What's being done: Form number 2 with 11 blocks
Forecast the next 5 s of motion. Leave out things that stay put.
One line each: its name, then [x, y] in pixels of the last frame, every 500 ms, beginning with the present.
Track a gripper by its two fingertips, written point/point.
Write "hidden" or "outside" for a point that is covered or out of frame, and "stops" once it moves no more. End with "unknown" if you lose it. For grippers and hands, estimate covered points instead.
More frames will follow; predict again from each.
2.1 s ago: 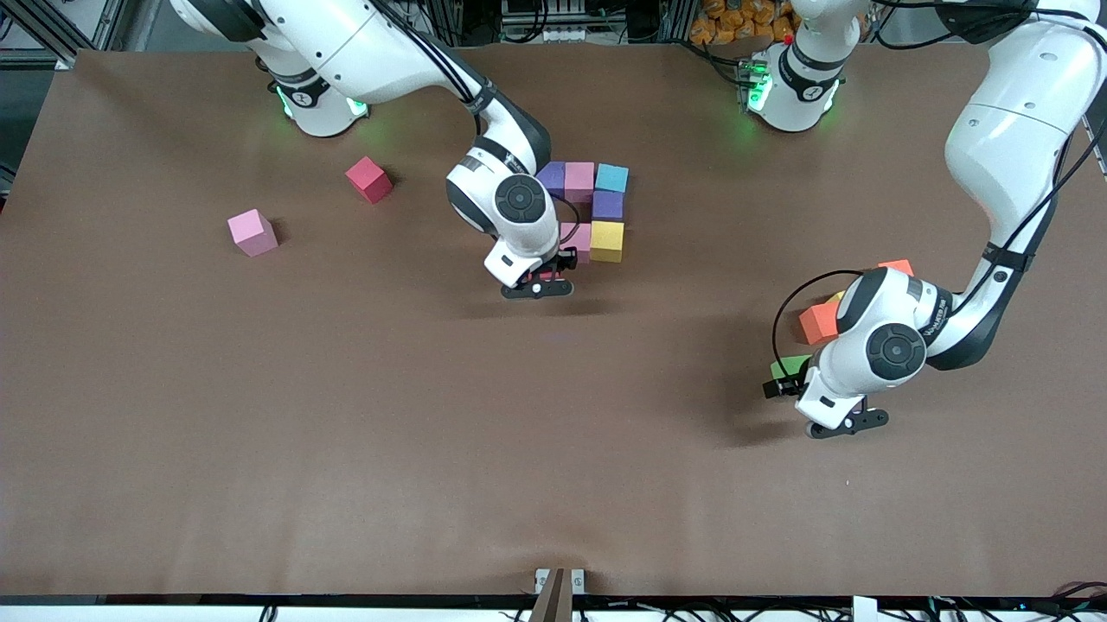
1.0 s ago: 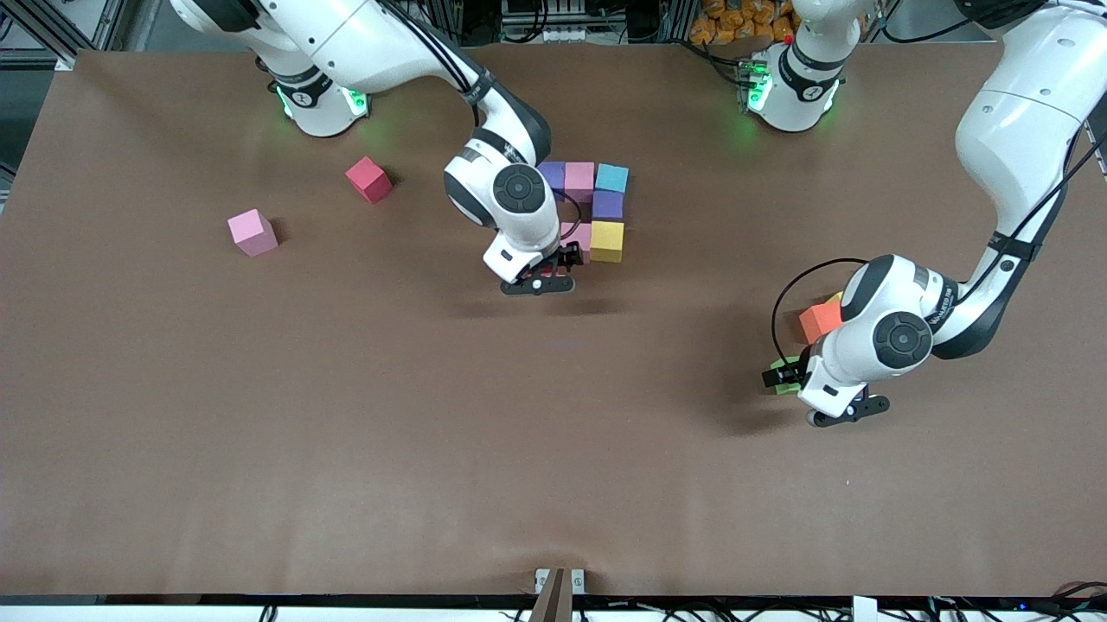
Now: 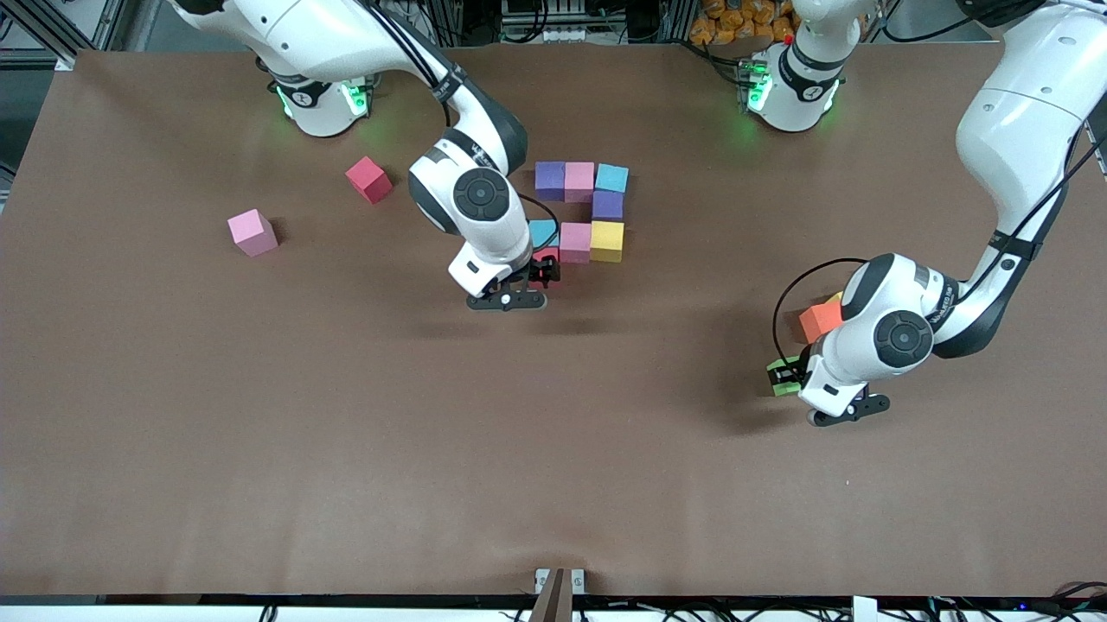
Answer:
green block: [789, 375] [753, 373] [674, 364] hidden [578, 327] [561, 319] [550, 314] [546, 308] [544, 301] stops
robot's left gripper: [780, 379]/[808, 371] [746, 376]/[774, 368] [655, 362]/[684, 355] [604, 353]/[633, 344] [562, 331]/[591, 324] [542, 328]/[571, 323] [530, 320]/[559, 316] [530, 315]/[558, 313] [529, 304]/[557, 302] stops
robot's right gripper: [497, 286]/[543, 284] [470, 300]/[517, 295] [429, 325]/[476, 315] [416, 332]/[463, 320] [411, 335]/[458, 323] [384, 346]/[432, 337] [364, 353]/[412, 346] [361, 361]/[410, 354] [334, 372]/[384, 368] [288, 381]/[337, 382] [285, 382]/[334, 384]

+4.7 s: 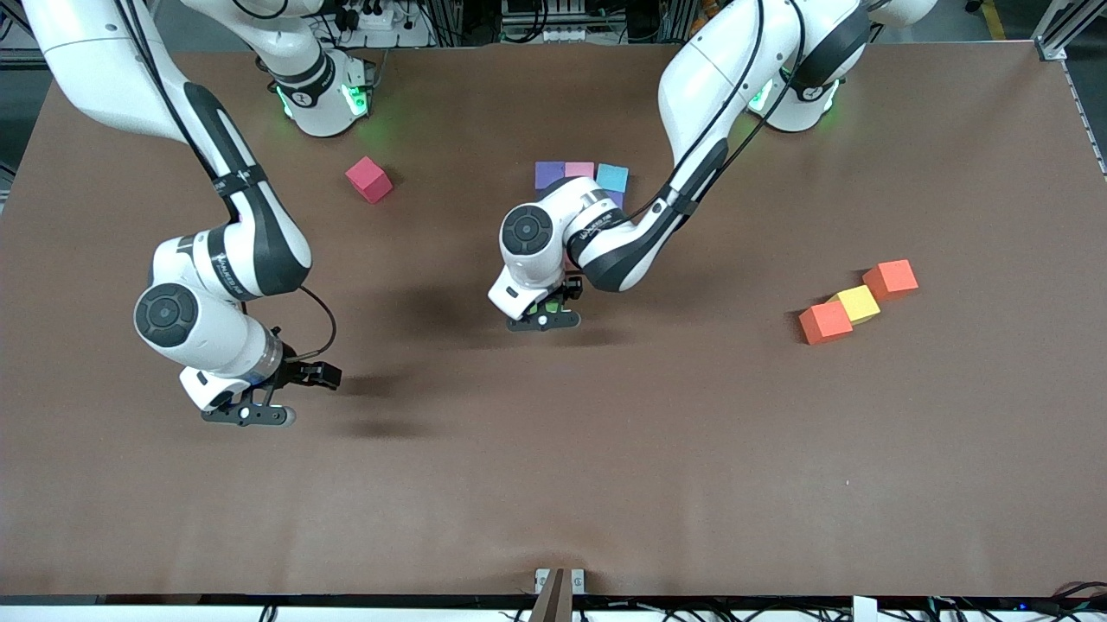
robot's left gripper: [532, 302]/[560, 300] [532, 302]/[560, 300] [529, 300]/[557, 298] [529, 299]/[559, 296] [521, 299]/[565, 292] [534, 304]/[581, 294] [599, 330]/[650, 313] [702, 359]/[752, 336] [754, 365]/[802, 340] [806, 365]/[862, 359] [839, 357]/[894, 379]
robot's right gripper: [283, 383]/[332, 385] [285, 383]/[334, 384] [287, 370]/[336, 371] [259, 335]/[308, 330] [211, 283]/[255, 271] [218, 256]/[260, 241] [235, 254]/[275, 235] [223, 249]/[260, 229] [226, 247]/[262, 227] stops

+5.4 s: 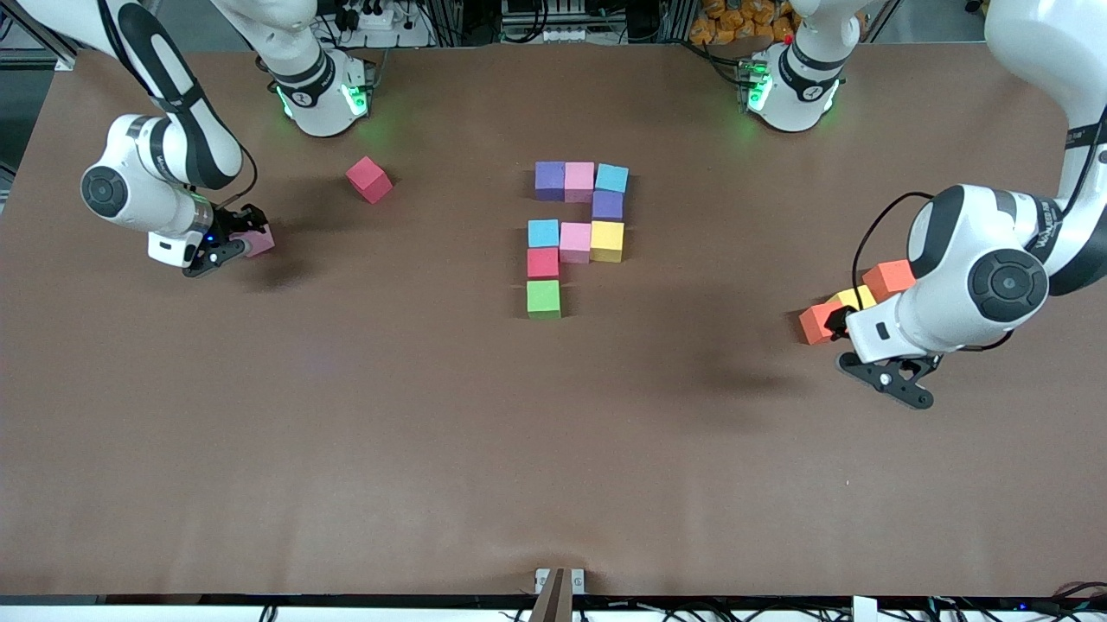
pink block: [249, 233] [255, 243] [347, 258] [434, 283] [514, 291] [563, 275] [579, 286] [579, 299] stops
robot's left gripper: [837, 338]/[889, 364] [813, 317]/[858, 344] [806, 318]/[847, 348] [812, 321]/[846, 358] [827, 318]/[855, 359] [829, 308]/[857, 349] [824, 305]/[851, 345] [823, 301]/[849, 340] [816, 299]/[841, 339] stops
robot's right gripper: [237, 241]/[260, 229] [238, 250]/[261, 234] [332, 279]/[351, 256] [415, 316]/[429, 290] [490, 310]/[500, 282] [554, 281]/[559, 253] [581, 294]/[584, 267] [583, 307]/[586, 281] stops

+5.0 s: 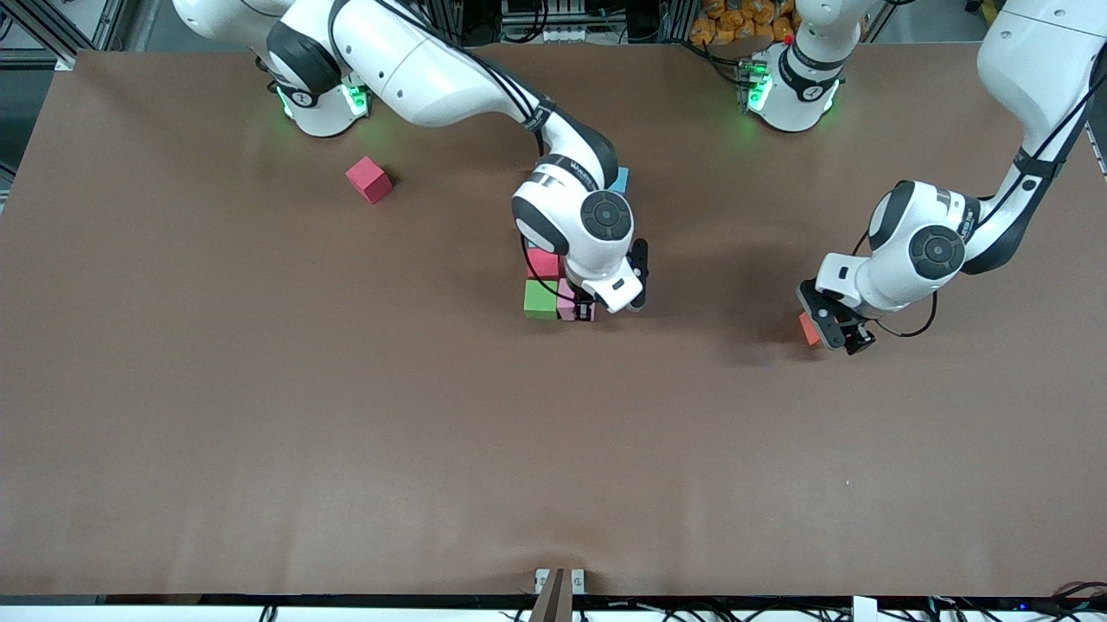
orange block: [822, 325] [823, 323] [823, 323] [824, 326] [825, 332] [827, 340] [817, 349] [779, 347] [760, 345] [748, 341] [724, 334]
robot's left gripper: [815, 303]/[838, 343] [818, 303]/[842, 343] [819, 304]/[841, 343] [820, 308]/[839, 340] [821, 312]/[837, 339] [829, 325]/[845, 350] [817, 335]/[835, 361] [775, 331]/[789, 357] [761, 327]/[774, 354] [754, 325]/[765, 353] [722, 316]/[730, 343]
robot's right gripper: [579, 312]/[581, 287] [573, 309]/[575, 285] [575, 309]/[577, 280] [575, 314]/[579, 272] [583, 312]/[587, 270] [585, 301]/[589, 258] [514, 349]/[531, 302] [365, 413]/[405, 368] [258, 427]/[316, 395] [213, 370]/[278, 349] [153, 308]/[222, 296]

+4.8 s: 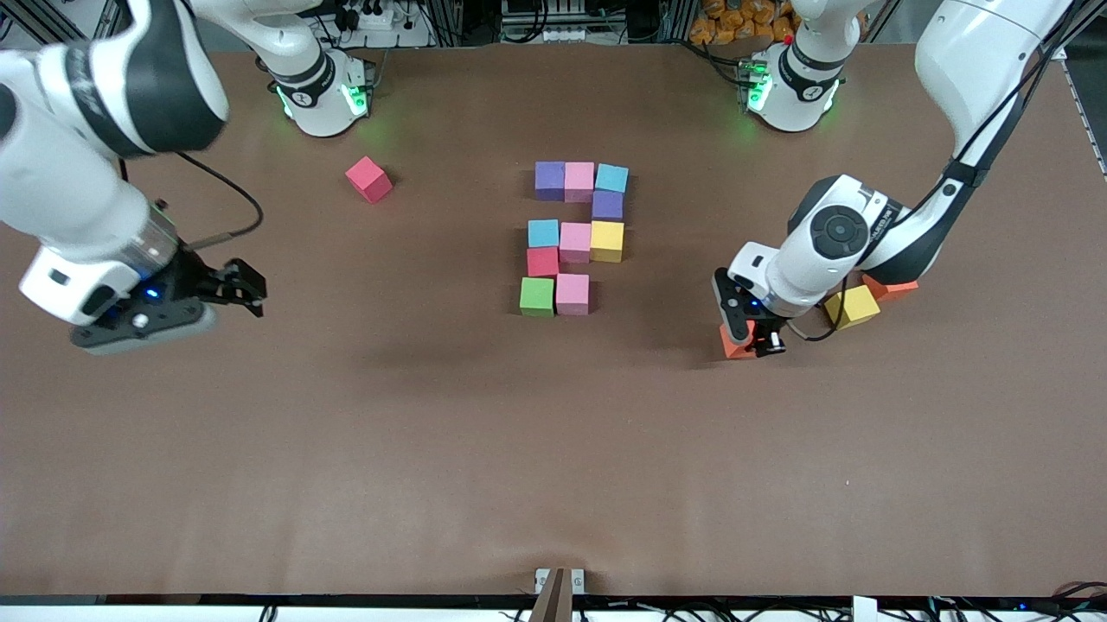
orange block: [740, 339] [705, 328] [678, 324] [655, 314] [644, 309] [640, 308] [639, 307] [632, 304] [621, 299] [614, 299] [608, 299]
robot's left gripper: [741, 321]/[750, 349] [704, 309]/[711, 337] [680, 307]/[687, 335] [652, 294]/[658, 322] [643, 289]/[650, 316] [637, 288]/[643, 315] [638, 290]/[644, 317] [629, 286]/[633, 312] [619, 283]/[622, 309] [611, 283]/[614, 309] [608, 285]/[611, 311]
robot's right gripper: [187, 327]/[255, 311] [90, 279]/[163, 272] [4, 238]/[83, 239] [20, 235]/[96, 233] [14, 236]/[89, 236] [19, 240]/[93, 241] [30, 246]/[103, 246] [58, 256]/[132, 253] [45, 254]/[120, 249] stops

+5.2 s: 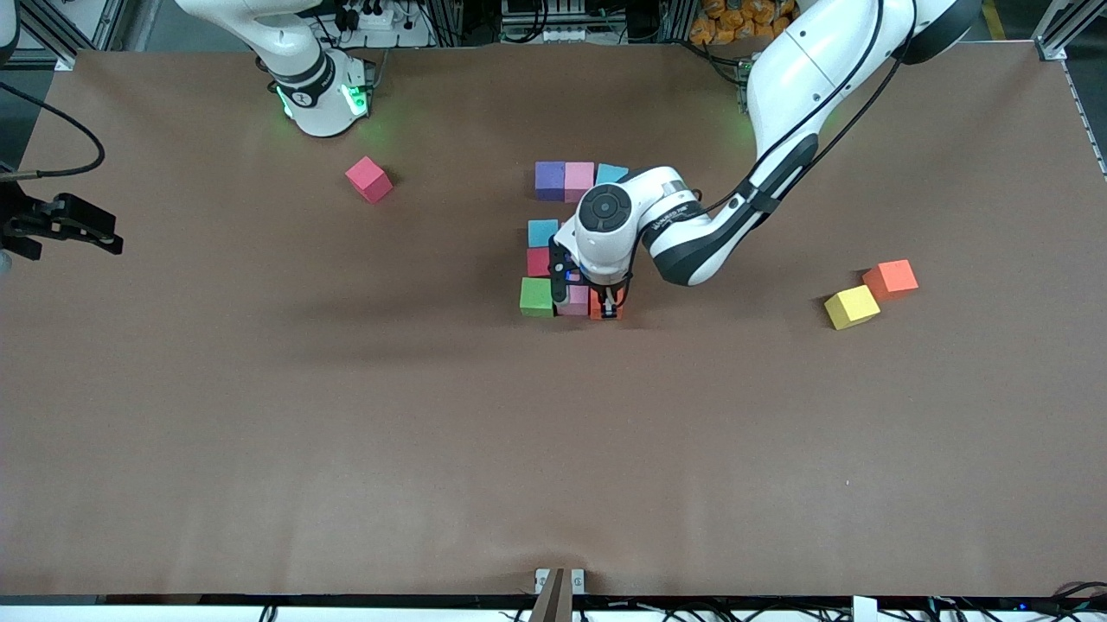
robot's left gripper: [605, 285]/[608, 312] [602, 285]/[605, 312] [599, 278]/[603, 319] [596, 274]/[603, 316] [603, 273]/[614, 318] [639, 286]/[669, 331] [715, 296]/[766, 332] [833, 312]/[895, 335] [872, 295]/[943, 308] [886, 293]/[958, 303] [939, 296]/[1013, 297]

